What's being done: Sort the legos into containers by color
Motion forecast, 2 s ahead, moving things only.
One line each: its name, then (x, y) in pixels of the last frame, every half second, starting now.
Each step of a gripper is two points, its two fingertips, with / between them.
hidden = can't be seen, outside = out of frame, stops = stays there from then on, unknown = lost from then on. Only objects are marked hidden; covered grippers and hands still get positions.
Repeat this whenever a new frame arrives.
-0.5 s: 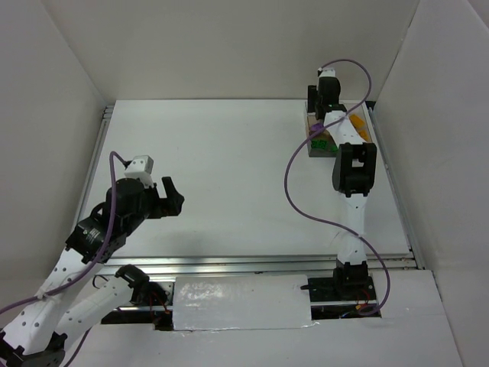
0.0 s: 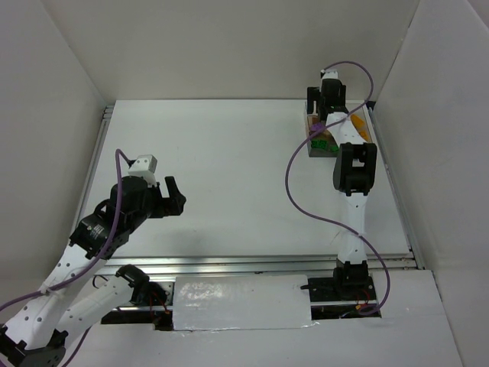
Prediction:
robot's left gripper: (157, 198)/(184, 197) (155, 198)/(182, 196) (136, 195)/(164, 187) (104, 191)/(134, 179) (83, 204)/(114, 190)
robot's right gripper: (314, 106)/(335, 106) (318, 97)/(341, 100) (302, 120)/(332, 127) (361, 186)/(390, 189) (364, 201)/(393, 205)

